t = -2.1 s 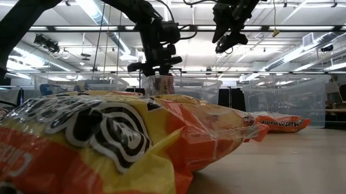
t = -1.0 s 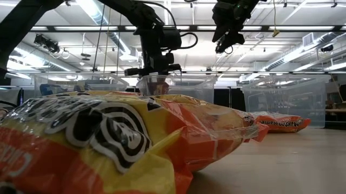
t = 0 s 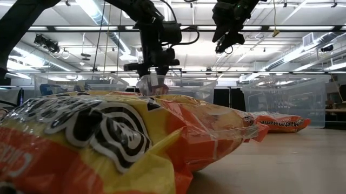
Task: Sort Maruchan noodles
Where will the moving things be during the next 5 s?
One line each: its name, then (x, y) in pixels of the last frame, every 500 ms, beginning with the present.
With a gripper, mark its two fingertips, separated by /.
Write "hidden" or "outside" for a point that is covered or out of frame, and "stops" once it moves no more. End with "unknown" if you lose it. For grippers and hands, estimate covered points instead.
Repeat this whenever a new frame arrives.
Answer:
red ramen packet: (156, 96) (148, 98) (147, 99) (147, 99) (147, 99) (147, 99) hidden hidden hidden hidden (147, 99)
robot's left gripper: (160, 89)/(151, 91) (150, 89)/(143, 89) (152, 80)/(145, 80) (154, 55)/(149, 53) (150, 48)/(145, 43) (161, 81)/(156, 81) (170, 100)/(164, 110) (168, 120)/(162, 131) (168, 130)/(167, 131) (178, 55)/(178, 55) (169, 19)/(169, 19)
robot's right gripper: (213, 41)/(218, 50) (212, 40)/(218, 50) (214, 40)/(220, 50) (213, 39)/(217, 49) (231, 8)/(232, 21) (240, 2)/(244, 18) outside/(244, 13) outside/(243, 10) outside/(243, 9) outside/(242, 9) outside/(235, 13)

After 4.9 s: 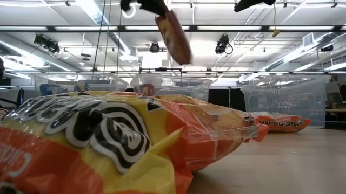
red ramen packet: (174, 38) (169, 59) (158, 86) (156, 91) (153, 95) (151, 98) stops
robot's left gripper: (170, 15)/(170, 15) (167, 52)/(167, 52) (162, 74)/(162, 74) (160, 79)/(160, 79) (156, 87)/(155, 87) (155, 73)/(152, 74) (101, 31)/(98, 26) (27, 40)/(31, 36) (41, 113)/(55, 112) (69, 76)/(78, 71) (68, 96)/(72, 92)
robot's right gripper: outside/(236, 12) (218, 9)/(224, 19) (215, 25)/(220, 30) (215, 29)/(220, 35) (215, 29)/(219, 35) (215, 29)/(219, 35) (213, 24)/(217, 31) (230, 12)/(232, 25) outside/(240, 16) outside/(242, 15) outside/(240, 15)

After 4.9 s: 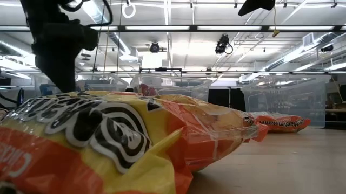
orange ramen packet: hidden hidden hidden hidden hidden (77, 95) (110, 76) (150, 53) (191, 29) (196, 31) (209, 51)
robot's left gripper: (69, 94)/(76, 91) (81, 96)/(72, 87) (84, 110)/(71, 101) (70, 118)/(56, 107) (60, 125)/(49, 118) (61, 99)/(61, 99) (116, 40)/(116, 40) (168, 13)/(168, 13) (180, 11)/(180, 11) (199, 6)/(199, 6) (203, 36)/(203, 36)
robot's right gripper: outside/(240, 15) outside/(239, 17) (233, 0)/(236, 17) outside/(233, 15) outside/(233, 13) outside/(232, 13) outside outside/(186, 3) outside/(198, 12) (202, 5)/(216, 24) (213, 22)/(227, 36)

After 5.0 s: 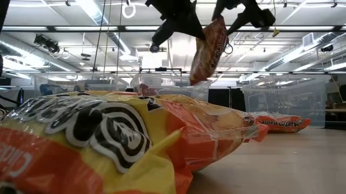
orange ramen packet: (209, 51) (211, 45) (216, 32) (210, 39) (204, 28) (204, 36) (197, 50) (182, 67) (177, 85) (174, 96) (169, 101)
robot's left gripper: (203, 36)/(203, 36) (205, 31)/(205, 32) (212, 17)/(212, 18) (210, 23)/(210, 23) (217, 9)/(217, 9) (209, 7)/(208, 11) (140, 2)/(141, 2) outside outside outside outside
robot's right gripper: (213, 22)/(227, 36) (209, 16)/(220, 30) outside/(226, 15) (212, 21)/(221, 33) (215, 20)/(221, 30) (218, 26)/(218, 27) (203, 18)/(203, 19) (186, 55)/(186, 56) (178, 86)/(179, 86) (184, 89)/(185, 89) (171, 91)/(174, 92)

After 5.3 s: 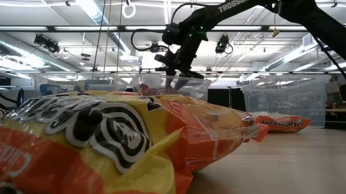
robot's left gripper: outside outside outside outside outside outside (27, 60)/outside outside outside outside outside/(4, 108)
robot's right gripper: (166, 89)/(173, 92) (172, 51)/(178, 54) outside outside outside outside outside outside outside outside outside

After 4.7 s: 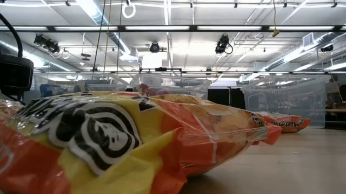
orange ramen packet: (8, 116) (8, 116) (5, 115) (5, 117) (30, 85) (91, 3) (157, 1) (172, 4) (182, 6) (180, 10) (180, 29)
robot's right gripper: outside outside outside outside outside outside outside outside outside outside (169, 31)/(174, 34)

